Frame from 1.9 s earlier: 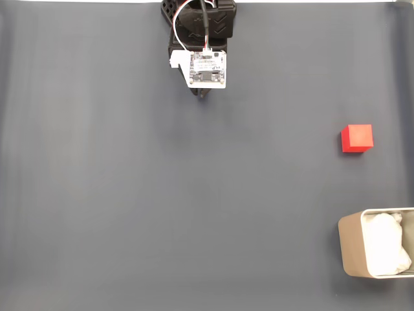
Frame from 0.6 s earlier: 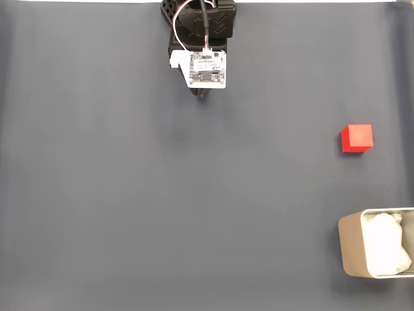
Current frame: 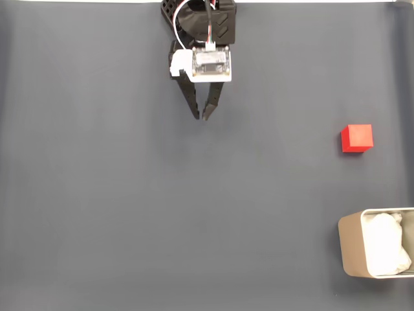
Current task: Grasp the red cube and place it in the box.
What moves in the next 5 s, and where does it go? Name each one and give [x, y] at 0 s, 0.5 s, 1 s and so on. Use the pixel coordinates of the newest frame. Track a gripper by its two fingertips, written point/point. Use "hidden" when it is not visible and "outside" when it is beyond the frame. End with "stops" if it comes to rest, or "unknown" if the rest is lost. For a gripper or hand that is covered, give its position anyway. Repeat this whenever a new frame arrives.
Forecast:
gripper: [215, 110]/[215, 110] [226, 123]/[226, 123] [254, 125]/[254, 125] [323, 105]/[323, 105] [357, 87]/[359, 86] [374, 97]/[391, 84] [363, 115]/[395, 93] [354, 135]/[397, 106] [350, 141]/[395, 109] [353, 150]/[397, 117] [360, 153]/[404, 120]

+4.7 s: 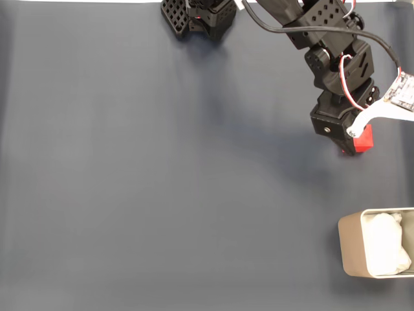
red cube: [357, 138] [357, 138] [357, 137] [356, 137] [355, 133] [354, 128] [354, 128] [354, 128] [355, 128] [354, 130] [352, 133]
gripper: [358, 153]/[403, 119] [364, 153]/[410, 120] [361, 150]/[406, 117] [358, 149]/[402, 117] [356, 144]/[401, 112] [355, 138]/[398, 105] [355, 136]/[388, 113] [357, 137]/[388, 115] [352, 141]/[383, 118] [349, 142]/[371, 124] [348, 142]/[363, 130]

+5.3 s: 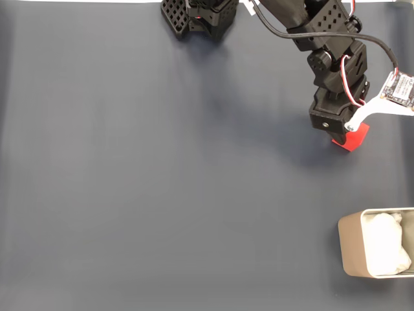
red cube: [351, 135] [362, 149] [377, 169] [395, 200] [399, 218] [400, 224] [401, 230] [399, 233] [389, 235] [374, 244] [374, 244]
gripper: [348, 142]/[362, 129] [358, 153]/[375, 141] [373, 180]/[395, 168] [391, 214]/[413, 203] [396, 231]/outside [394, 237]/outside [397, 242]/outside [398, 244]/outside [398, 243]/outside [396, 239]/outside [397, 240]/outside

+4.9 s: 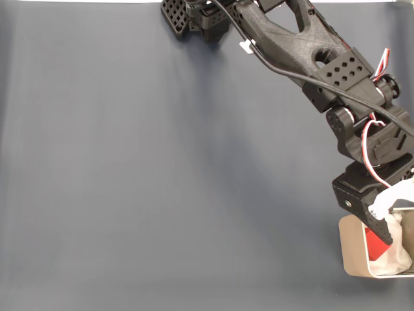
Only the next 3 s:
gripper: [397, 240]/outside [400, 245]/outside [320, 256]/[320, 256] [236, 164]/[236, 164] [219, 117]/[219, 117] [207, 85]/[207, 85] [206, 82]/[206, 82]

